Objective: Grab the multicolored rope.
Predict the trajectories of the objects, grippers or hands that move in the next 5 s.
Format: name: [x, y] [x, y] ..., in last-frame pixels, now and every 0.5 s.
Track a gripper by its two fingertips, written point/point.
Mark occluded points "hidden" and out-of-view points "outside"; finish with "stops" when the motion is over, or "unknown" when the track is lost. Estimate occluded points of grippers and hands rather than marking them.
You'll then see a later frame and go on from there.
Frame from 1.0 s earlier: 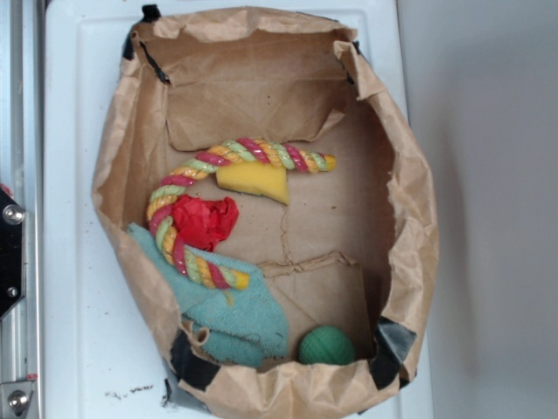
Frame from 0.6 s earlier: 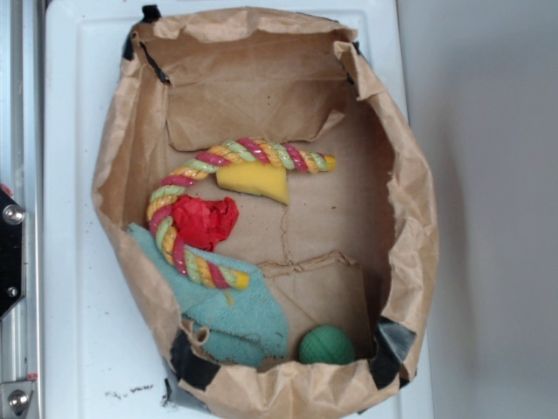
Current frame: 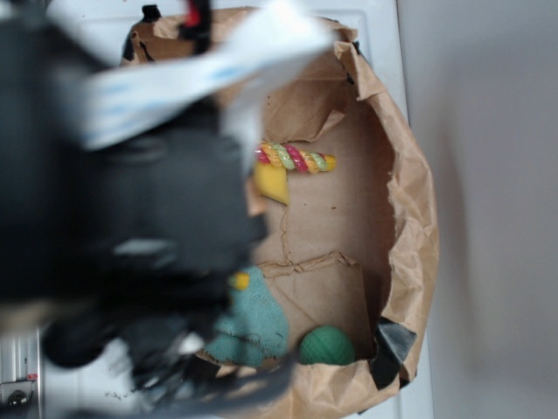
multicolored rope: [216, 201] [216, 201] [216, 201] [216, 201] [216, 201] [216, 201] [216, 201] [216, 201] [216, 201] [216, 201] [203, 209]
black robot gripper: [179, 321]/[179, 205] [255, 261]/[264, 143] [263, 258]/[275, 140] [293, 244]/[300, 129] [313, 220]/[317, 112] [316, 223]/[319, 119] [316, 225]/[319, 124] [322, 219]/[323, 131] [326, 213]/[323, 138] [326, 194]/[321, 155] [300, 195]/[298, 173]

